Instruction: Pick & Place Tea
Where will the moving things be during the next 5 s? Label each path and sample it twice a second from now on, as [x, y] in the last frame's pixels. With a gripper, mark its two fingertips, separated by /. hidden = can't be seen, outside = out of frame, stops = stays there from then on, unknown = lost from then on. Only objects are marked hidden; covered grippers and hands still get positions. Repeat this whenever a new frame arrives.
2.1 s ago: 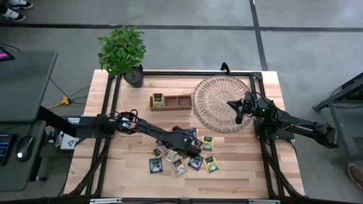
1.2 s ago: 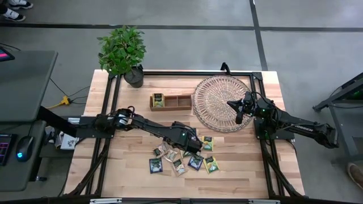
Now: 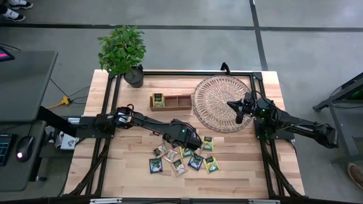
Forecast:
black tea packet: hidden hidden hidden hidden hidden [215, 89] [217, 89] [217, 89] [216, 92] [215, 97] [212, 100]
robot's left gripper: [168, 134]/[168, 134] [171, 124]/[171, 124] [189, 115]/[189, 115] [203, 105]/[203, 105] [205, 97]/[205, 97] [208, 96]/[208, 96] [211, 96]/[211, 96] [211, 97]/[211, 97] [212, 98]/[212, 98] [213, 97]/[213, 97] [209, 92]/[212, 94]
robot's right gripper: [227, 103]/[227, 103] [225, 108]/[225, 108] [222, 112]/[222, 112] [217, 114]/[217, 113] [209, 110]/[212, 103] [209, 109]/[213, 100] [210, 105]/[214, 96] [210, 103]/[213, 98] [211, 101]/[211, 100] [211, 103]/[211, 103] [210, 108]/[210, 108]

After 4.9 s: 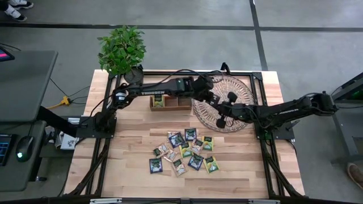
black tea packet: [213, 99] [207, 103] [201, 107] [195, 106] [190, 101] [184, 96] stops
robot's left gripper: [210, 94]/[213, 96] [199, 89]/[202, 92] [186, 101]/[189, 104] [168, 105]/[170, 108] [156, 108]/[157, 110] [154, 110]/[154, 113] [154, 111]/[154, 114] stops
robot's right gripper: [211, 106]/[211, 106] [207, 113]/[207, 113] [202, 109]/[202, 109] [186, 101]/[186, 101] [180, 93]/[180, 93] [181, 92]/[181, 92] [182, 94]/[182, 93] [182, 94]/[183, 91] [189, 93]/[190, 91] [207, 118]/[207, 115] [210, 134]/[209, 128]

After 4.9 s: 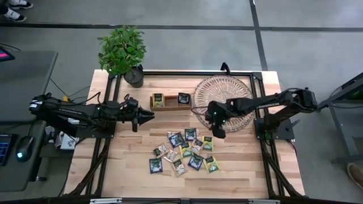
yellow tea packet: [208, 143] [208, 143] [208, 143] [207, 142] [207, 142] hidden hidden [194, 114] [187, 109] stops
robot's left gripper: [154, 114]/[154, 116] [154, 114]/[154, 117] [154, 115]/[154, 118] [154, 115]/[154, 118] [154, 115]/[154, 118] [154, 115]/[154, 118] [154, 113]/[155, 115] [160, 110]/[161, 111] [170, 109]/[171, 111] [178, 106]/[180, 108] [184, 105]/[185, 108]
robot's right gripper: [209, 130]/[208, 125] [210, 140]/[210, 133] [210, 144]/[210, 137] [210, 144]/[210, 138] [211, 141]/[211, 139] [210, 136]/[210, 136] [208, 124]/[208, 124] [196, 107]/[196, 107] [192, 106]/[192, 106] stops

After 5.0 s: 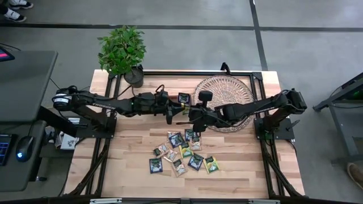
yellow tea packet: [186, 109] [186, 109] [186, 109] [185, 108] [179, 107] [170, 106] [164, 104] [159, 102] stops
robot's left gripper: [184, 105]/[185, 108] [185, 104]/[186, 107] [184, 102]/[185, 105] [185, 103]/[185, 103] [184, 104]/[184, 104] [173, 102]/[173, 102] [159, 98]/[159, 98] [158, 95]/[158, 95] stops
robot's right gripper: [191, 106]/[191, 106] [191, 106]/[191, 106] [189, 106]/[189, 106] [189, 106]/[189, 106] [189, 107]/[190, 103] [198, 107]/[201, 101] [200, 110]/[203, 104] stops

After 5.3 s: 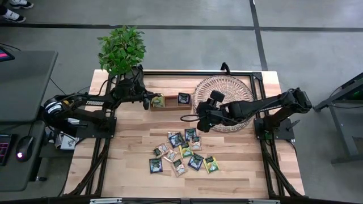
robot's left gripper: [158, 94]/[158, 94] [157, 92]/[158, 95] [159, 92]/[160, 95] [164, 103]/[165, 106] [169, 123]/[169, 126] [173, 130]/[175, 134] [175, 146]/[176, 149] [176, 150]/[178, 153] stops
robot's right gripper: [198, 110]/[201, 104] [198, 110]/[201, 104] [200, 110]/[202, 104] [208, 119]/[210, 113] [213, 138]/[214, 132] [216, 155]/[215, 149] [216, 162]/[214, 156] [214, 163]/[212, 153] stops

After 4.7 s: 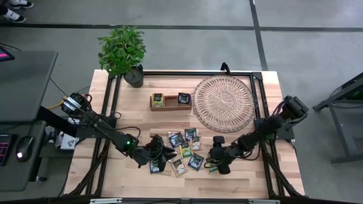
yellow tea packet: [212, 164] [211, 163] [211, 162] [210, 159] [209, 155] [199, 144] [191, 136] [190, 134] [189, 132] [188, 130] [188, 129]
robot's left gripper: [175, 151]/[177, 155] [175, 151]/[177, 155] [175, 151]/[177, 155] [175, 151]/[177, 155] [174, 150]/[176, 153] [177, 142]/[179, 145] [183, 128]/[185, 131] [188, 122]/[190, 126] [188, 119]/[190, 123] stops
robot's right gripper: [214, 163]/[212, 154] [213, 161]/[213, 154] [213, 158]/[213, 154] [212, 155]/[212, 155] [212, 151]/[212, 151] [201, 138]/[201, 138] [195, 124]/[195, 124] [195, 123]/[195, 123] [193, 122]/[193, 122] stops

